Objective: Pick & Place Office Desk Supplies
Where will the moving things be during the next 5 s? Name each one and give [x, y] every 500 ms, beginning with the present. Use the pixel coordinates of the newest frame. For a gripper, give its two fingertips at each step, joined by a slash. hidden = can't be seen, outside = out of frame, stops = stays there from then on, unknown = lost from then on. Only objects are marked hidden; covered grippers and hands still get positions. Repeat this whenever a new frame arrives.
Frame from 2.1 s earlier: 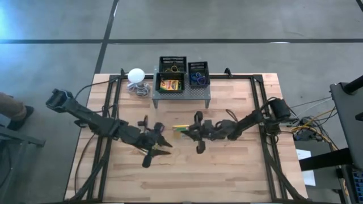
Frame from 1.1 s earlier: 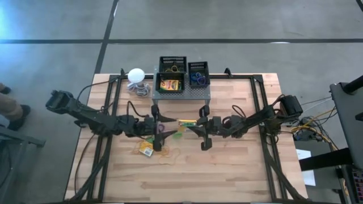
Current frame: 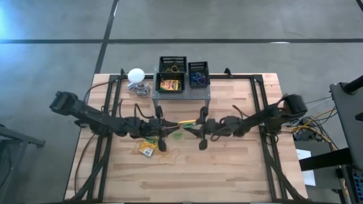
yellow crayon box: [187, 124] hidden hidden hidden hidden hidden [169, 84] stops
green hair tie: [177, 135] [177, 135] [177, 135] [177, 135] [177, 135] [177, 135] [177, 135] [177, 135] [177, 135] hidden [181, 105]
robot's left gripper: [181, 126]/[181, 127] [166, 94]/[166, 95] [169, 77]/[169, 78] [169, 76]/[169, 78] [169, 79]/[169, 81] [169, 75]/[169, 81] [168, 93]/[169, 100] [166, 137]/[166, 143] [163, 136]/[163, 141] stops
robot's right gripper: [184, 127]/[185, 123] [200, 122]/[201, 115] [194, 129]/[194, 123] [195, 132]/[195, 127] [195, 132]/[195, 128] [195, 131]/[195, 128] [192, 133]/[193, 130] [183, 140]/[184, 136] [175, 140]/[175, 135] [179, 138]/[179, 137] [180, 107]/[180, 106]

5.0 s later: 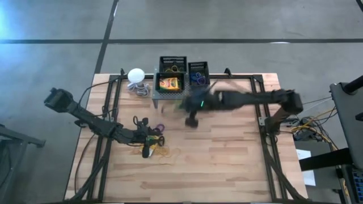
green hair tie: [181, 105] hidden hidden hidden [196, 75] [196, 75] [196, 75] [196, 75] [196, 75] hidden [196, 75]
robot's left gripper: [163, 135]/[163, 140] [163, 134]/[163, 139] [163, 133]/[163, 139] [162, 139]/[162, 144] [142, 141]/[144, 145] [146, 144]/[148, 147] [146, 138]/[148, 141] [146, 137]/[148, 140] [149, 136]/[151, 140] stops
robot's right gripper: [180, 107]/[180, 106] [198, 72]/[199, 72] [197, 71]/[200, 68] [186, 96]/[188, 91] [178, 134]/[179, 131] [164, 139]/[165, 136] [158, 132]/[160, 127] [162, 130]/[162, 130] [170, 111]/[170, 111] [193, 73]/[194, 72] [200, 73]/[201, 71]

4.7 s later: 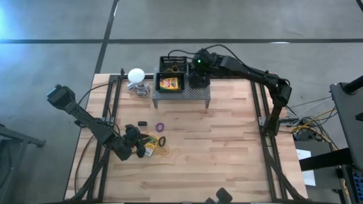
robot's left gripper: [149, 136]/[151, 139] [150, 136]/[152, 140] [148, 146]/[150, 150] [138, 141]/[140, 144] [147, 135]/[149, 138] stops
robot's right gripper: [197, 70]/[197, 70] [199, 73]/[202, 69] [189, 93]/[190, 88] [189, 144]/[189, 139] [187, 151]/[187, 146] stops

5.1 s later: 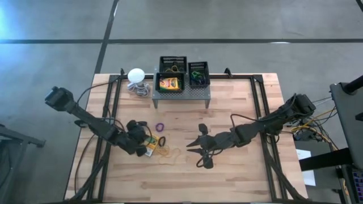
yellow rubber band: hidden [145, 139] [154, 112] [175, 73] [176, 69] [175, 67] [174, 66] stops
robot's left gripper: [149, 136]/[149, 136] [151, 126]/[151, 126] [166, 95]/[166, 95] [175, 62]/[175, 62] [178, 54]/[178, 54] [173, 52]/[173, 52] [169, 60]/[171, 62] [162, 74]/[164, 79] [162, 123]/[162, 128] [147, 131]/[149, 134] [148, 129]/[150, 132]
robot's right gripper: [187, 150]/[187, 147] [187, 150]/[187, 147] [191, 154]/[190, 152] [198, 133]/[199, 131] [200, 108]/[201, 106] [202, 101]/[203, 99] [198, 101]/[199, 100] [189, 116]/[190, 114] [176, 138]/[176, 135] [162, 141]/[161, 136] [163, 139]/[162, 136]

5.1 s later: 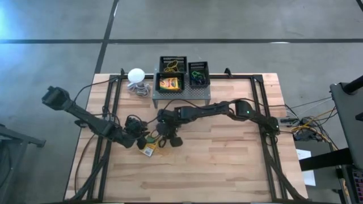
black hair tie: [162, 142] [162, 143] [163, 144] [172, 130] hidden hidden hidden hidden [198, 81] stops
robot's left gripper: [148, 129]/[150, 132] [148, 128]/[151, 132] [148, 128]/[151, 131] [148, 128]/[151, 131] [149, 126]/[151, 129] [149, 125]/[151, 128] [149, 125]/[151, 128] [149, 125]/[152, 128] [148, 133]/[150, 137] stops
robot's right gripper: [164, 140]/[163, 138] [163, 140]/[162, 138] [163, 143]/[163, 142] [173, 127]/[173, 127] [193, 74]/[193, 74] [197, 73]/[198, 72] [196, 79]/[197, 77] [185, 86]/[186, 81] [178, 134]/[177, 130] [179, 128]/[179, 125] [179, 128]/[179, 125]

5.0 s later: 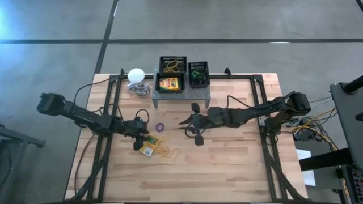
yellow crayon box: [149, 146] [157, 145] [159, 141] [161, 138] [162, 136] [167, 136] [170, 134] [173, 130] [174, 126] [168, 111] [172, 81]
robot's left gripper: [150, 134]/[151, 139] [153, 136]/[153, 136] [159, 132]/[159, 132] [161, 133]/[161, 133] [161, 134]/[161, 135] [157, 131]/[156, 136] [168, 128]/[168, 136] [177, 121]/[180, 132] [178, 129]/[178, 130] [168, 107]/[168, 109] [172, 76]/[172, 78]
robot's right gripper: [179, 128]/[179, 125] [179, 128]/[179, 125] [175, 132]/[175, 127] [166, 136]/[166, 130] [165, 138]/[164, 136] [167, 140]/[167, 138] [179, 129]/[179, 128] [179, 128]/[179, 127] [180, 129]/[180, 127] [195, 127]/[195, 122] [193, 130]/[193, 126]

